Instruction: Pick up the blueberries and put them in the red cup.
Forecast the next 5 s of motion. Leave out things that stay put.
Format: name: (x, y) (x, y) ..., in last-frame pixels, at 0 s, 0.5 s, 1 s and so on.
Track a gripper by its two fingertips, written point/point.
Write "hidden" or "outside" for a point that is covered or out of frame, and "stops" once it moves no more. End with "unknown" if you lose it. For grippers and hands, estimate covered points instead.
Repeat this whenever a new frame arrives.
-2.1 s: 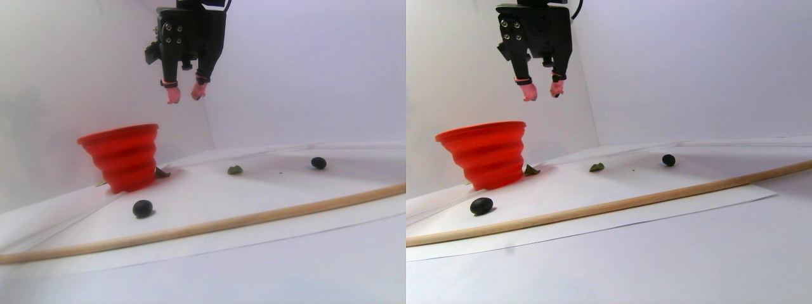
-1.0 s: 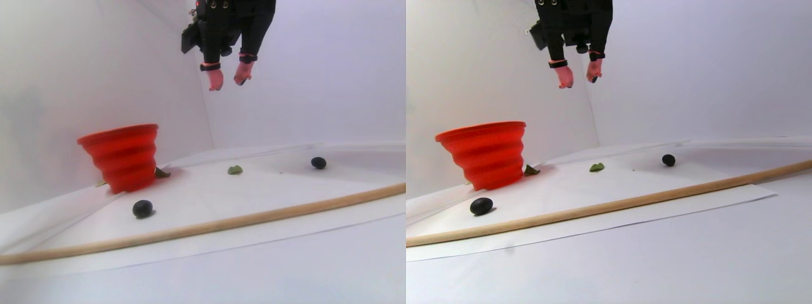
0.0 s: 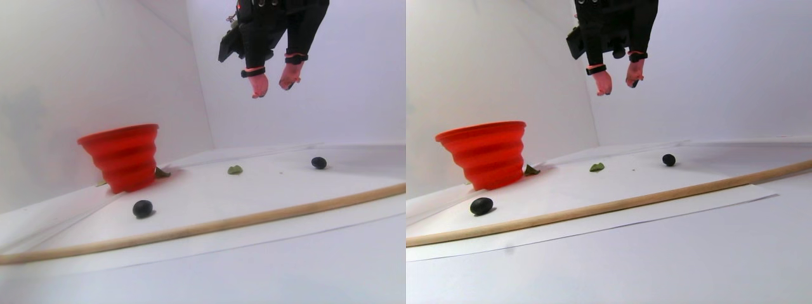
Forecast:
black gripper with pink fingertips: (260, 96)/(285, 87) (278, 113)/(304, 104) (286, 125)/(312, 117) (292, 136)/(319, 128) (295, 144)/(324, 136) (298, 152)/(328, 144) (299, 159)/(329, 151) (299, 166)/(329, 158) (301, 169)/(328, 162) (303, 169)/(327, 162) (293, 163)/(316, 155)

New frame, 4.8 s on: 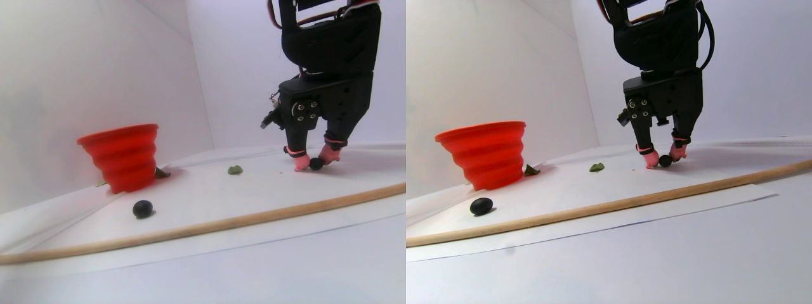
dark blueberry: (316, 163) (291, 148) (265, 131) (241, 116) (218, 108) (195, 104) (172, 100) (150, 97) (137, 101) (129, 104) hidden
black gripper with pink fingertips: (302, 170)/(326, 161) (278, 153)/(301, 146) (253, 136)/(275, 130) (229, 120)/(251, 115) (207, 112)/(228, 108) (184, 108)/(205, 104) (160, 103)/(182, 101) (139, 101)/(161, 99) (125, 105)/(147, 102) (116, 109)/(139, 107) (111, 114)/(136, 113)

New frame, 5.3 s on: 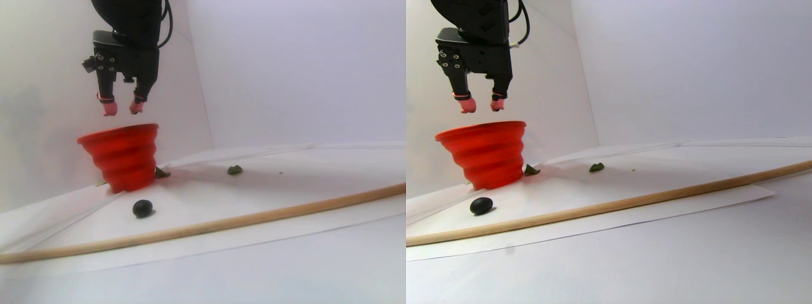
black gripper with pink fingertips: (110, 114)/(136, 113) (105, 107)/(134, 105) (101, 104)/(131, 103) (100, 108)/(133, 107) (103, 122)/(136, 119) (107, 137)/(140, 132) (111, 160)/(146, 153) (118, 185)/(155, 177) (120, 200)/(158, 186) (121, 218)/(159, 198) (123, 224)/(159, 205)

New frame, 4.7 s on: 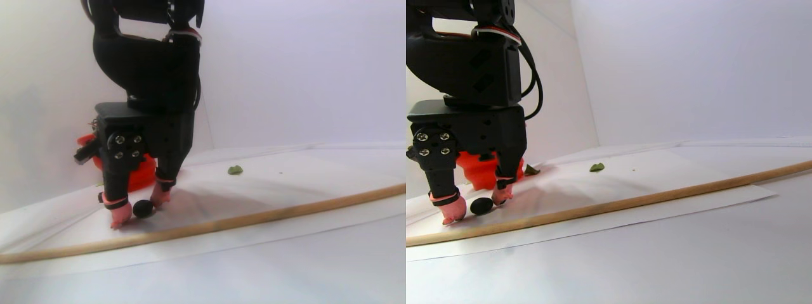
dark blueberry: (143, 209) (145, 208) (147, 206) (144, 192) (141, 177) (137, 161) (132, 144) (128, 132) (125, 117) stops
black gripper with pink fingertips: (121, 225)/(160, 204) (124, 223)/(159, 205) (129, 220)/(159, 204) (127, 203)/(155, 189) (124, 186)/(152, 174) (121, 168)/(149, 158) (117, 150)/(145, 142) (113, 138)/(140, 132) (110, 121)/(137, 116) stops

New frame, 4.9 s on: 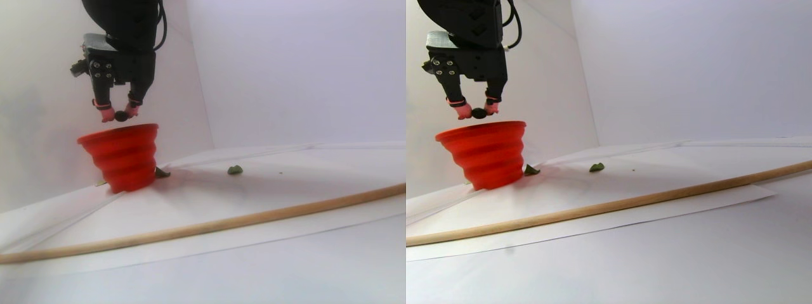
black gripper with pink fingertips: (108, 119)/(131, 114) (116, 114)/(139, 111) (123, 109)/(148, 107) (138, 99)/(164, 98) (157, 86)/(183, 86) (174, 71)/(200, 72) (185, 43)/(212, 44) (193, 11)/(218, 14) outside outside outside

